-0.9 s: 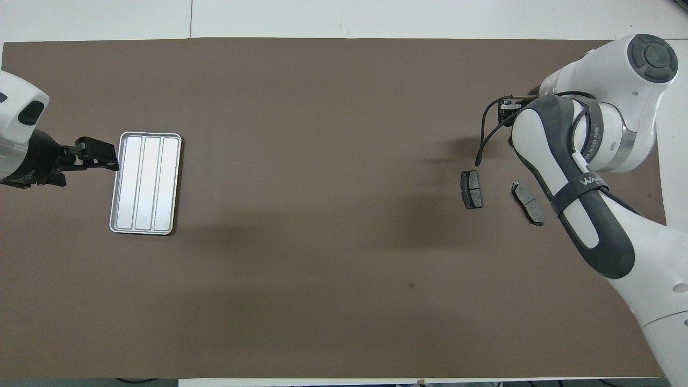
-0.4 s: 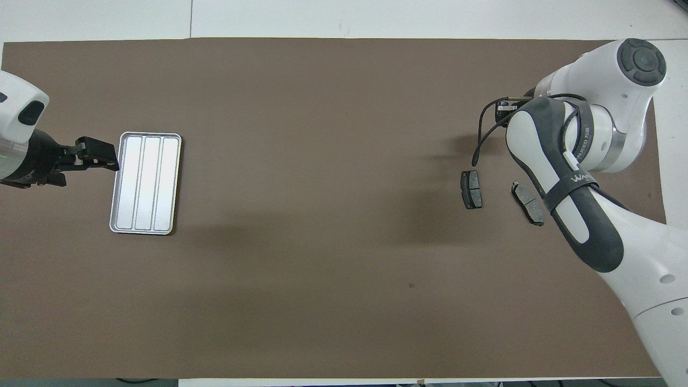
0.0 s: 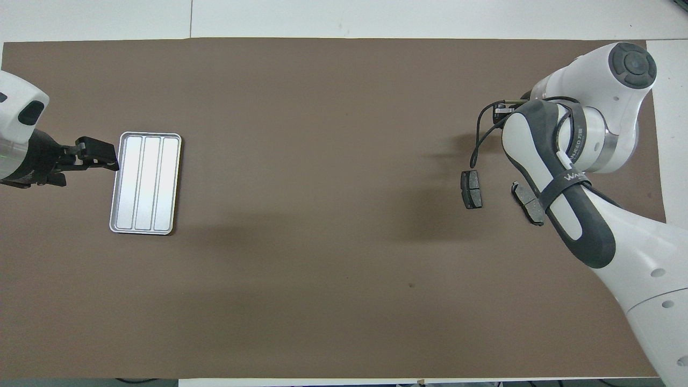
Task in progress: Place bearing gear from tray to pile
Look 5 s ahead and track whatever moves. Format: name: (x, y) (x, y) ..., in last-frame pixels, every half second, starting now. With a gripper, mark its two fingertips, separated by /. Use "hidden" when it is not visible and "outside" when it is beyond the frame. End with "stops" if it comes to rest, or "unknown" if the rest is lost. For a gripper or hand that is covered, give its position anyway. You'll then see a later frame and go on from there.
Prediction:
robot's right gripper: (508, 125)/(497, 124) (498, 133)/(487, 133) (493, 138)/(483, 138) (494, 140)/(483, 140) (493, 141)/(483, 140) (494, 141)/(483, 140) (500, 140)/(478, 139) (504, 131)/(474, 130) (532, 118)/(491, 118) (600, 121)/(549, 123) (668, 136)/(608, 137)

